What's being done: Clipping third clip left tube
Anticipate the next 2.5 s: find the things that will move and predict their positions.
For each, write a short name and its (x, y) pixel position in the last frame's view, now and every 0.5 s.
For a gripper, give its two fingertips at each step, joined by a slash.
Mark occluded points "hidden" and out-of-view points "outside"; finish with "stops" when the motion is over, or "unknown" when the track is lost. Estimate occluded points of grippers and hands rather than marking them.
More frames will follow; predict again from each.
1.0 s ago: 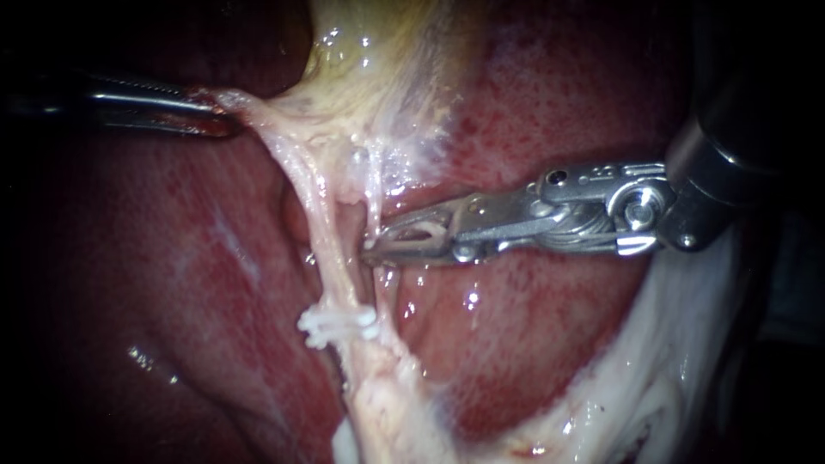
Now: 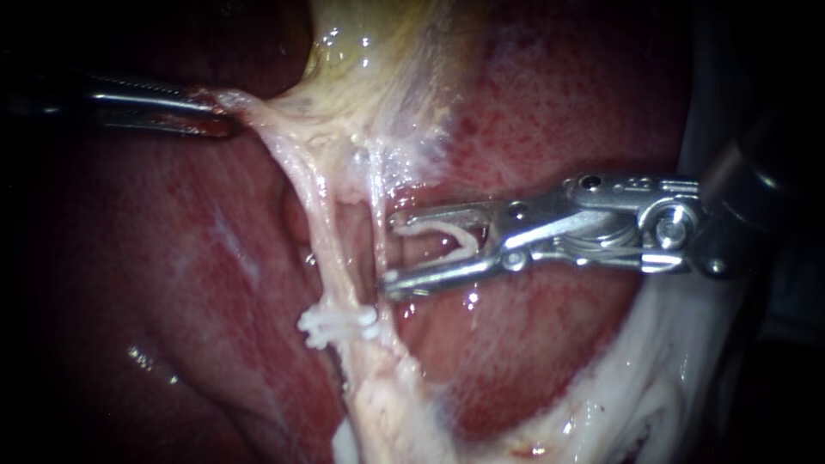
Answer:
white surgical clip: (432, 247) (414, 251) (397, 254) (348, 268) (318, 256) (311, 245)
right gripper: (392, 222)/(383, 286) (377, 226)/(367, 287) (362, 229)/(352, 289) (312, 254)/(303, 299) (276, 235)/(268, 293) (266, 235)/(260, 265)

